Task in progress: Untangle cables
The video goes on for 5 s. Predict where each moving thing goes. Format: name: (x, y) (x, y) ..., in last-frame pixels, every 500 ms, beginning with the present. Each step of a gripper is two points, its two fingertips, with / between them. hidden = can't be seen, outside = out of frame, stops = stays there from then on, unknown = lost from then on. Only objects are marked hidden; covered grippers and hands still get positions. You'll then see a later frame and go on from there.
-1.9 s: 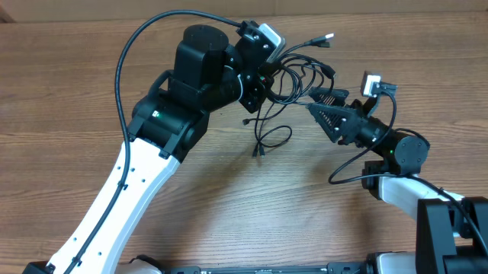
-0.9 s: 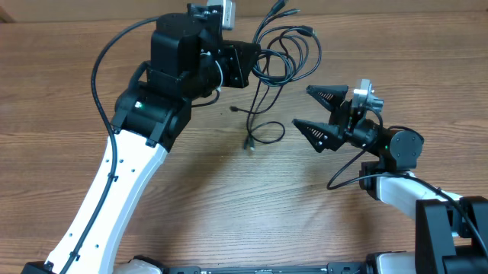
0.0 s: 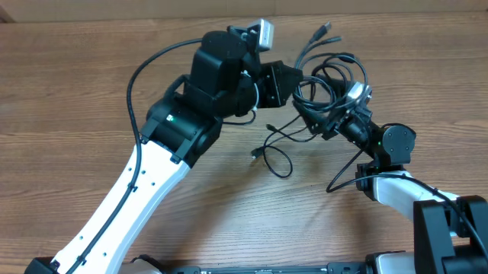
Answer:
tangled black cables: (316, 95) (313, 94) (298, 92) (285, 87) (275, 83) (269, 83) (268, 90) (278, 99) (282, 104) (286, 106) (287, 106)
robot's left gripper: (299, 74)/(300, 74) (295, 71)/(295, 71) (270, 56)/(270, 56) (253, 46)/(254, 46) (245, 32)/(245, 32) (234, 31)/(234, 31) (235, 47)/(235, 47) (255, 59)/(255, 59) (263, 68)/(263, 68) (273, 73)/(273, 73) (272, 75)/(273, 75)
robot's right gripper: (299, 99)/(314, 79) (307, 89)/(307, 89) (327, 87)/(327, 87) (324, 93)/(324, 93) (304, 115)/(307, 112) (302, 120)/(305, 116) (301, 110)/(300, 113) (292, 103)/(287, 111) (294, 98)/(290, 103) (294, 97)/(293, 99) (295, 96)/(293, 98)

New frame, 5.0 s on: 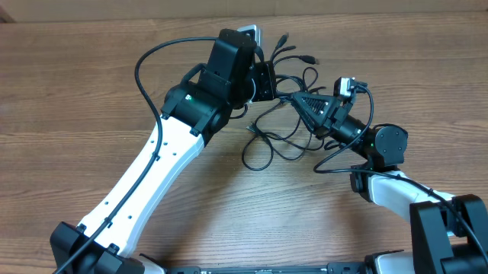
robot's left gripper: (272, 75)/(273, 75) (273, 76)/(273, 76) (277, 79)/(278, 79) (275, 78)/(275, 78) (272, 77)/(273, 77) (253, 79)/(292, 75) (249, 78)/(288, 87) (247, 81)/(286, 91) (245, 76)/(284, 89) (239, 69)/(278, 81) (255, 75)/(289, 99)
robot's right gripper: (295, 96)/(293, 98) (296, 95)/(294, 97) (296, 94)/(295, 95) (298, 92)/(295, 95) (296, 94)/(296, 94) (296, 94)/(296, 94) (295, 95)/(295, 95) (304, 85)/(304, 85) (303, 85)/(303, 85) (298, 92)/(297, 92) (299, 90)/(299, 90)

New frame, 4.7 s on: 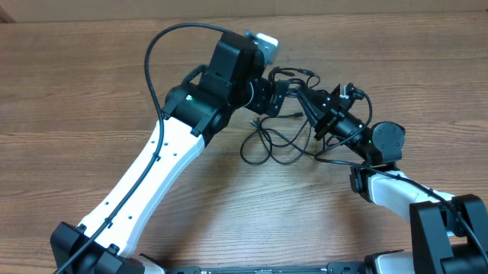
robot's left gripper: (248, 72)/(286, 89) (256, 74)/(289, 99) (250, 72)/(284, 97) (245, 68)/(281, 92) (242, 68)/(278, 91) (244, 67)/(280, 91) (244, 66)/(280, 88) (246, 67)/(282, 88) (250, 73)/(284, 92) (229, 66)/(266, 83) (244, 75)/(275, 99)

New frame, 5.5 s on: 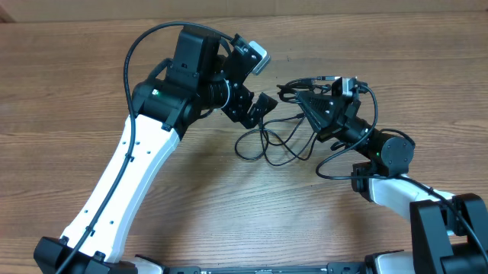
tangled black cables: (291, 114) (292, 113) (291, 113) (284, 118) (281, 123) (281, 124) (281, 124) (281, 125) (282, 125) (284, 123) (285, 128)
robot's left gripper: (246, 77)/(275, 104) (249, 76)/(277, 102) (253, 82)/(274, 110) (244, 85)/(261, 112) (244, 91)/(255, 123) (252, 103)/(258, 140) (265, 105)/(264, 148) (272, 101)/(270, 140) (275, 106)/(273, 135) (277, 103)/(275, 128) (277, 102)/(275, 124)
robot's right gripper: (298, 96)/(298, 96) (297, 99)/(297, 99) (290, 112)/(290, 112) (283, 135)/(283, 134) stops

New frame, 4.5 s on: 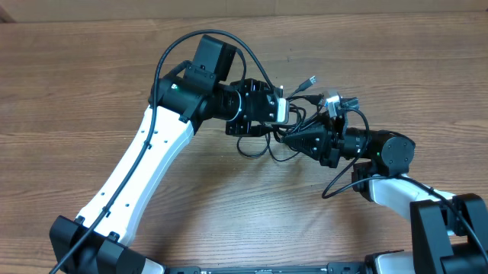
tangled black cables: (284, 123) (285, 128) (286, 138) (287, 147) (287, 149) (284, 148) (268, 151) stops
robot's left gripper: (277, 103)/(275, 128) (277, 102)/(275, 124) (277, 101)/(274, 130) (277, 123)/(273, 147) (277, 126)/(273, 144) (277, 127)/(274, 143) (266, 124)/(266, 137) (228, 83)/(245, 118) (229, 110)/(238, 147) (236, 125)/(247, 157) (235, 138)/(255, 160)
robot's right gripper: (284, 137)/(284, 136) (284, 138)/(283, 137) (283, 141)/(283, 140) (283, 143)/(283, 141) (283, 141)/(283, 140) (285, 125)/(285, 125) (286, 115)/(285, 115) (283, 120)/(284, 123) (291, 110)/(292, 118) (300, 103)/(301, 113) (301, 103)/(301, 113)

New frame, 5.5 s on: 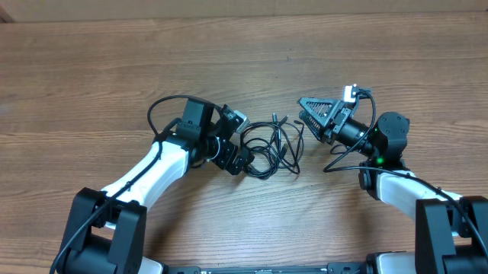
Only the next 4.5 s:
tangled black cables: (268, 150) (268, 150) (268, 150) (268, 146) (257, 124) (236, 98) (240, 105) (244, 108) (256, 113) (259, 113)
robot's left gripper: (229, 141)/(253, 159) (237, 141)/(261, 159) (244, 144)/(254, 150) (249, 147)/(250, 147) (245, 110)/(245, 110) (234, 95)/(234, 94) (237, 97)/(237, 97) (243, 100)/(243, 100) (258, 102)/(258, 102) (264, 104)/(264, 104)
robot's right gripper: (301, 102)/(301, 113) (301, 102)/(301, 113) (301, 103)/(301, 113) (300, 103)/(301, 113) (299, 105)/(299, 112) (297, 108)/(296, 114) (287, 125)/(290, 115) (285, 128)/(289, 117) (285, 129)/(288, 120) (274, 137)/(276, 129)

